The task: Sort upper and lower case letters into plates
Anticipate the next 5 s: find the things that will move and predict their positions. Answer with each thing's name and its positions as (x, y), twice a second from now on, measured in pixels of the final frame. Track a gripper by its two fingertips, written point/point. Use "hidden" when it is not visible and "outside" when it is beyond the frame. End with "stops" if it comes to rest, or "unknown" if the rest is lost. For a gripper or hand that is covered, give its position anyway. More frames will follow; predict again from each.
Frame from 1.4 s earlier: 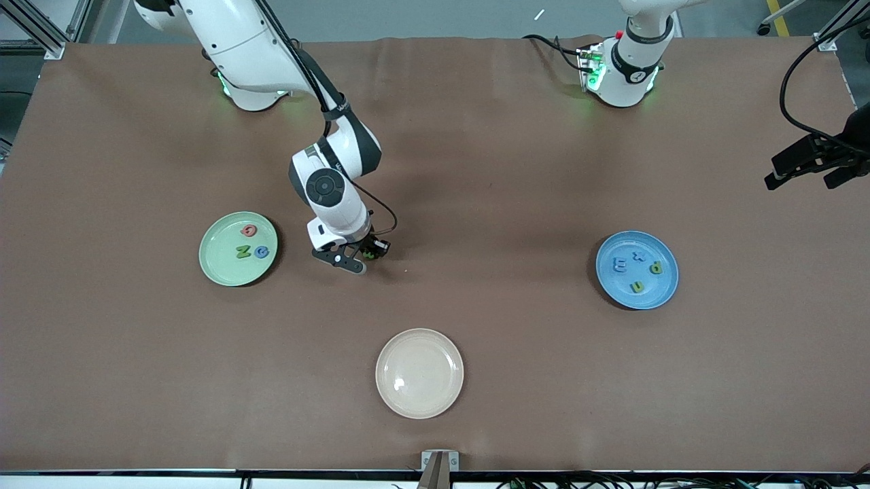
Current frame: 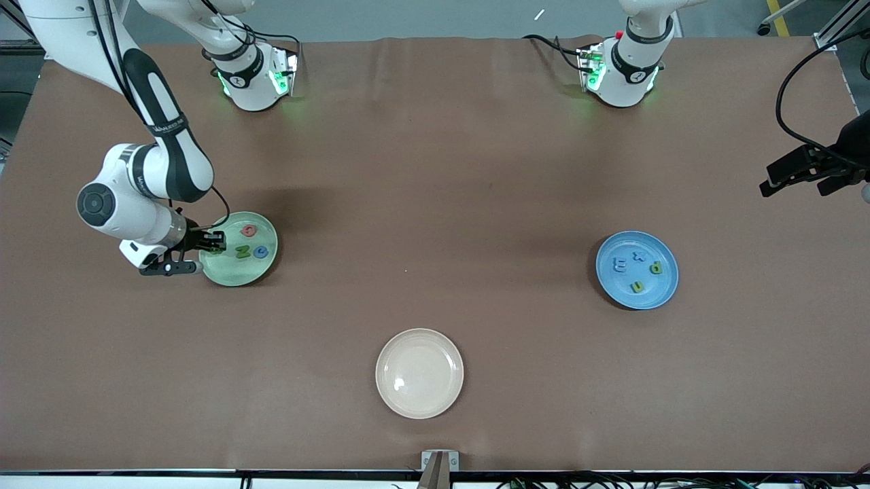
robot's right gripper: (210, 248)/(224, 247) (218, 245)/(232, 244) (206, 244)/(239, 241) (178, 235)/(215, 231) (110, 221)/(156, 217) (70, 215)/(120, 213) (46, 220)/(99, 219) (53, 216)/(106, 215) (69, 211)/(120, 209) (67, 206)/(118, 203) (59, 184)/(111, 181)

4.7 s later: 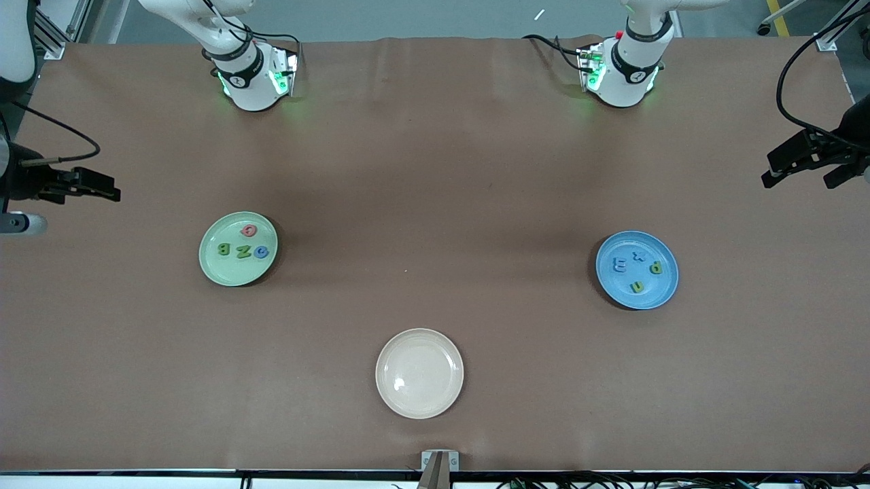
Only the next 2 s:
robot's right gripper: (67, 199)/(118, 196) (55, 175)/(107, 172) (47, 165)/(101, 162) (38, 159)/(93, 157) (33, 161)/(89, 158)

